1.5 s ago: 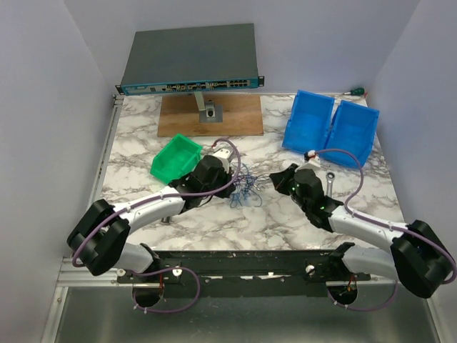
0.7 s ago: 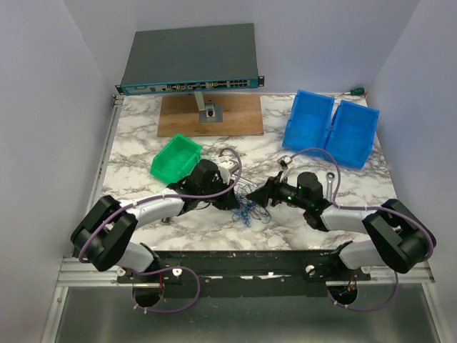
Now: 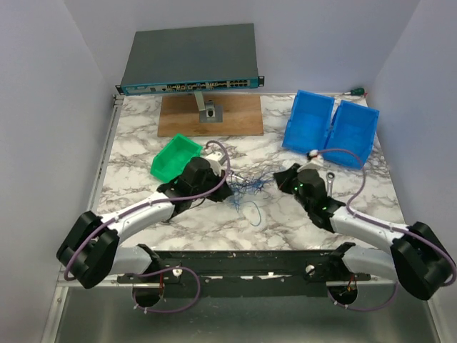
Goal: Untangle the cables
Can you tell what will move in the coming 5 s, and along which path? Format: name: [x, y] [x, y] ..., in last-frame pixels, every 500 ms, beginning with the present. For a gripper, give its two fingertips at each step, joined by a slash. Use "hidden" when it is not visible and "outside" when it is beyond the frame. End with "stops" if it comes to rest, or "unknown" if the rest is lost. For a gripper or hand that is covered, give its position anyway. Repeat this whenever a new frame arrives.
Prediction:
thin blue cable: [249, 194] [249, 187] [249, 179] [249, 179] [249, 179] [250, 174] [250, 168] [253, 165] [266, 150] [280, 121] [301, 88]
thin black cable: [247, 183] [235, 185] [225, 187] [225, 187] [225, 187] [225, 187] [225, 187] [227, 187] [234, 186] [231, 185] [227, 184]
tangled blue and purple cable bundle: [247, 186] [239, 191] [233, 194] [233, 194] [233, 194] [233, 195] [233, 196] [233, 196] [240, 198] [234, 202] [227, 204]
robot's left gripper: [231, 192]/[231, 192] [204, 192]/[204, 192] [194, 192]/[211, 194] [194, 182]/[215, 187] [196, 179]/[217, 187] [198, 177]/[218, 186] [200, 174]/[220, 183] [219, 161]/[239, 167] [226, 195]/[246, 200] [227, 203]/[234, 204] [221, 197]/[222, 197]
robot's right gripper: [276, 174]/[277, 174] [312, 177]/[312, 177] [279, 174]/[295, 177] [265, 164]/[285, 168] [266, 165]/[272, 166] [266, 150]/[266, 150] [263, 147]/[264, 147] [266, 143]/[266, 143] [288, 108]/[288, 108] [310, 75]/[310, 75] [325, 71]/[325, 71]

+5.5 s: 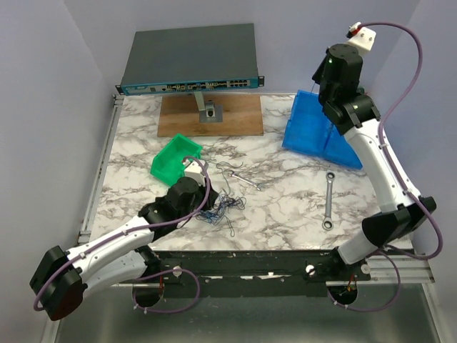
thin blue cable: [311, 111] [314, 111] [313, 117] [310, 125] [309, 128] stops
robot's left gripper: [213, 192]/[217, 194] [208, 186]/[218, 189] [204, 187]/[216, 190] [203, 187]/[217, 191] [198, 187]/[215, 191] [195, 191]/[218, 196] [194, 198]/[215, 199] [197, 204]/[215, 205] [203, 204]/[220, 205] [204, 203]/[221, 205] [212, 205]/[212, 205]
robot's right gripper: [327, 64]/[328, 64] [333, 50]/[333, 50] [331, 60]/[331, 60] [324, 81]/[324, 81] [312, 113]/[314, 113] [298, 104]/[318, 113] [245, 179]/[259, 176] [232, 197]/[243, 193] [233, 198]/[235, 197] [243, 188]/[243, 188] [259, 175]/[259, 175]

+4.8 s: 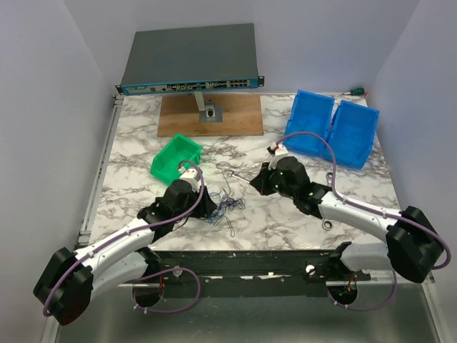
thin black cable: [226, 184] [226, 184] [226, 184] [226, 184] [226, 184] [228, 186] [231, 188] [230, 188] [227, 191] [225, 198] [226, 197]
tangled blue and purple cable bundle: [221, 208] [221, 208] [221, 208] [220, 208] [218, 207] [220, 200] [223, 192] [217, 189] [210, 192] [209, 199] [210, 197]
robot's left gripper: [208, 205]/[216, 206] [210, 204]/[210, 204] [209, 205]/[209, 205] [210, 204]/[210, 204] [209, 203]/[209, 203] [190, 194]/[190, 194] [175, 187]/[176, 187] [150, 179]/[150, 179] [172, 178]/[173, 178] [191, 174]/[191, 174] [202, 171]/[202, 171]
robot's right gripper: [251, 181]/[251, 181] [276, 164]/[276, 164] [245, 181]/[263, 177] [231, 203]/[243, 199] [236, 203]/[236, 203] [273, 188]/[273, 188] [300, 184]/[300, 184] [310, 184]/[310, 184] [291, 180]/[312, 186] [240, 199]/[256, 188] [209, 197]/[220, 180]

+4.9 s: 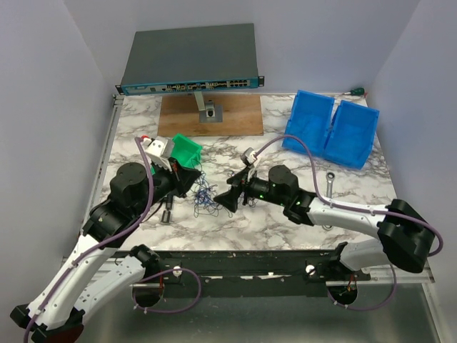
thin black cable: [225, 197] [228, 197] [230, 197] [230, 197] [230, 192] [236, 174] [246, 170] [246, 168] [244, 158] [244, 152] [240, 155]
tangled blue and purple cable bundle: [209, 197] [211, 198] [212, 199] [211, 200] [211, 197] [210, 184] [197, 185] [198, 192] [202, 201] [203, 208] [206, 206]
robot's left gripper: [200, 172]/[201, 172] [200, 169]/[200, 169] [198, 178]/[198, 178] [195, 180]/[196, 180] [194, 179]/[194, 179] [180, 179]/[180, 179] [146, 177]/[146, 177] [169, 178]/[170, 178] [174, 172]/[196, 176] [211, 160]/[232, 168] [228, 176]/[228, 176]
robot's right gripper: [214, 198]/[225, 181] [221, 182]/[238, 171] [240, 177]/[258, 172] [231, 188]/[243, 179] [232, 183]/[232, 183] [272, 148]/[272, 148] [324, 146]/[324, 146] [306, 142]/[306, 142] [296, 123]/[296, 123] [290, 106]/[290, 106] [296, 106]/[296, 106]

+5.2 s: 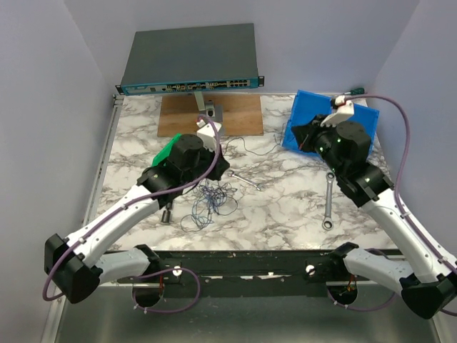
thin black cable: [237, 157] [228, 159] [229, 148] [230, 137] [200, 133] [175, 139] [166, 146] [207, 169] [208, 199] [211, 200] [213, 200]
tangled blue and purple cable bundle: [208, 204] [214, 201] [217, 197] [220, 192] [248, 192] [273, 190] [294, 186] [293, 182] [288, 160] [285, 159] [283, 158]
robot's left gripper: [229, 165]/[229, 165] [231, 150]/[231, 150] [239, 131]/[239, 131] [239, 115]/[239, 115] [165, 84]/[165, 84] [102, 97]/[102, 97] [62, 112]/[63, 112] [166, 138]/[166, 138] [170, 167]/[191, 171] [215, 175]/[232, 185] [248, 162]/[259, 169]
robot's right gripper: [294, 128]/[294, 128] [271, 166]/[286, 164] [245, 192]/[255, 180] [219, 187]/[231, 180] [261, 187]/[262, 187] [298, 187]/[299, 187] [313, 184]/[314, 185] [308, 177]/[309, 177] [307, 151]/[308, 151] [299, 144]/[300, 144] [294, 145]/[295, 145]

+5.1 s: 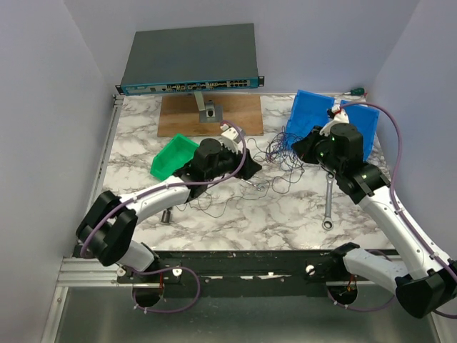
thin black cable: [213, 200] [201, 202] [199, 200] [198, 200] [198, 202] [196, 200] [197, 200] [198, 198] [199, 197] [197, 193] [190, 184]
tangled blue and purple cable bundle: [283, 158] [275, 163] [298, 175] [317, 183] [305, 187] [316, 189] [334, 191] [325, 186] [317, 183] [314, 187] [313, 188]
robot's left gripper: [251, 160]/[261, 166] [225, 159]/[225, 159] [199, 167]/[199, 167] [191, 170]/[191, 170] [190, 185]/[191, 185] [183, 207]/[187, 205] [166, 218]/[185, 203] [176, 214]/[197, 202] [178, 208]/[199, 197] [179, 209]/[194, 202] [183, 204]/[183, 204]
robot's right gripper: [294, 145]/[295, 145] [320, 150]/[321, 150] [342, 163]/[343, 163] [335, 163]/[336, 164] [289, 160]/[312, 165] [267, 171]/[286, 173] [255, 175]/[273, 175] [249, 175]/[267, 175] [224, 182]/[240, 179] [209, 182]/[222, 178] [209, 178]/[209, 178]

